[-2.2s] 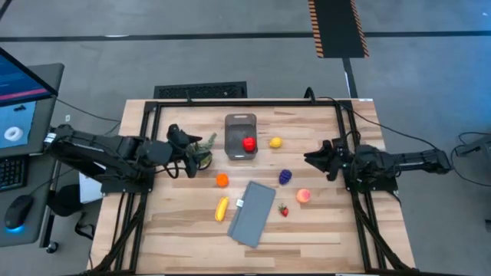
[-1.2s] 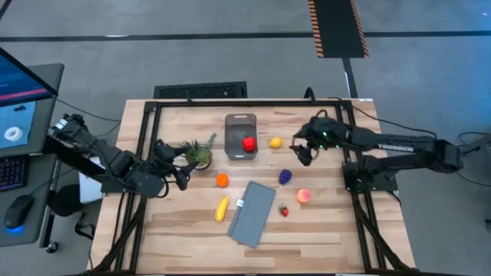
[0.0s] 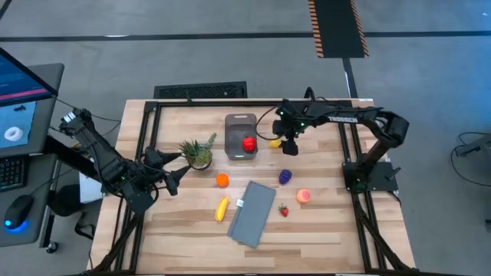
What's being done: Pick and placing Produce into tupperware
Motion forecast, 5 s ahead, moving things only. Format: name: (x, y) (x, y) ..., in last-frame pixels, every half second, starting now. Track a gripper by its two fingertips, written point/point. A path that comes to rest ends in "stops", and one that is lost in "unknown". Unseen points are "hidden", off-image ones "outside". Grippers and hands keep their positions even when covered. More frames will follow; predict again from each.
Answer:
robot's right gripper: (279, 148)/(279, 137) (277, 146)/(276, 134) (277, 152)/(277, 141) (273, 152)/(273, 141) (274, 154)/(274, 144) (278, 155)/(279, 144) (278, 155)/(278, 145) (278, 154)/(279, 145) (278, 154)/(279, 145) (276, 153)/(277, 144) (271, 143)/(271, 133)

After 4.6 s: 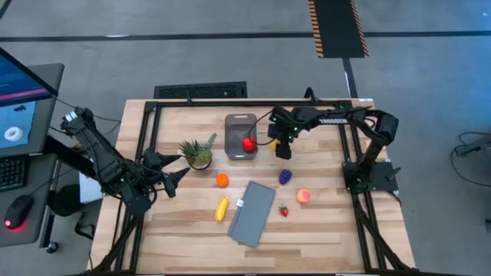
yellow lemon: (275, 144) (269, 135) (263, 126) (257, 122) (251, 121) (240, 124) stops
robot's right gripper: (276, 151)/(276, 142) (270, 142)/(270, 132) (263, 134)/(264, 123) (255, 126)/(256, 116) (249, 129)/(250, 119) (241, 132)/(242, 123) (240, 132)/(241, 123) (240, 130)/(243, 121) (239, 131)/(243, 122) (242, 136)/(246, 128) (240, 135)/(244, 126)

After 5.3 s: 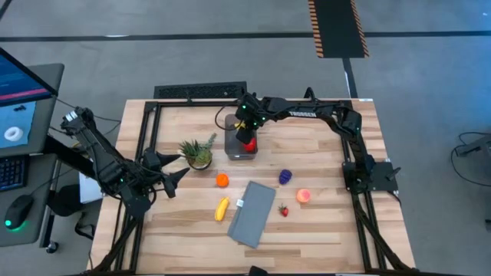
yellow lemon: (240, 126) (240, 126) (240, 126) (237, 134) (233, 141) (232, 136) stops
robot's right gripper: (239, 134)/(243, 126) (239, 134)/(244, 126) (239, 134)/(243, 126) (238, 135)/(243, 126) (240, 136)/(244, 128) (243, 140)/(247, 131) (245, 136)/(249, 127) (248, 134)/(251, 125) (252, 139)/(255, 130) (256, 129)/(259, 120) (268, 127)/(271, 118)

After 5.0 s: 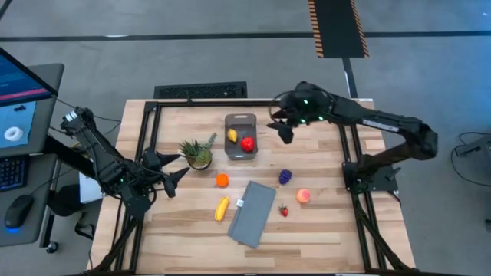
robot's right gripper: (268, 127)/(271, 118) (282, 147)/(284, 138) (292, 164)/(295, 157) (296, 169)/(299, 160) (294, 177)/(293, 166) (291, 177)/(288, 165) (289, 180)/(286, 168) (290, 181)/(286, 169) (287, 180)/(283, 168) stops

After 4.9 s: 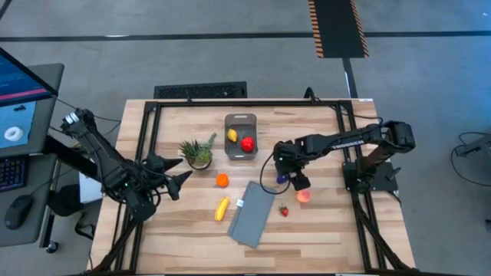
purple grape bunch: (283, 177) (283, 177) (283, 176) (282, 176) (282, 176) (282, 176) (280, 173) (279, 171) (280, 164) (281, 162) (280, 157)
robot's right gripper: (290, 181)/(284, 166) (287, 183)/(279, 167) (286, 183)/(278, 167) (288, 184)/(280, 169) (287, 182)/(281, 170) (287, 182)/(281, 170) (286, 179)/(282, 169) (286, 179)/(283, 168) (283, 170)/(282, 159) (283, 168)/(282, 156) (283, 164)/(281, 153)

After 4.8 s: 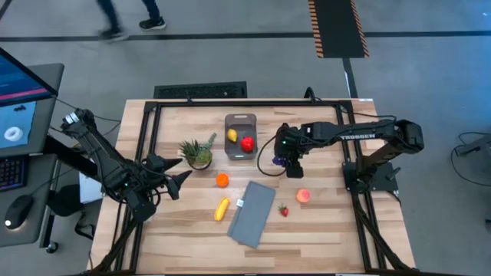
purple grape bunch: (281, 160) (278, 153) (276, 145) (273, 139) (269, 131) (265, 126) (254, 131) (252, 126) (251, 123) (248, 122) (239, 124)
robot's right gripper: (283, 166)/(282, 155) (280, 159)/(279, 147) (277, 149)/(278, 137) (273, 146)/(274, 134) (268, 138)/(269, 126) (263, 133)/(266, 122) (252, 137)/(255, 127) (248, 133)/(252, 123) (248, 129)/(252, 120) (247, 128)/(251, 119) (235, 130)/(239, 121)

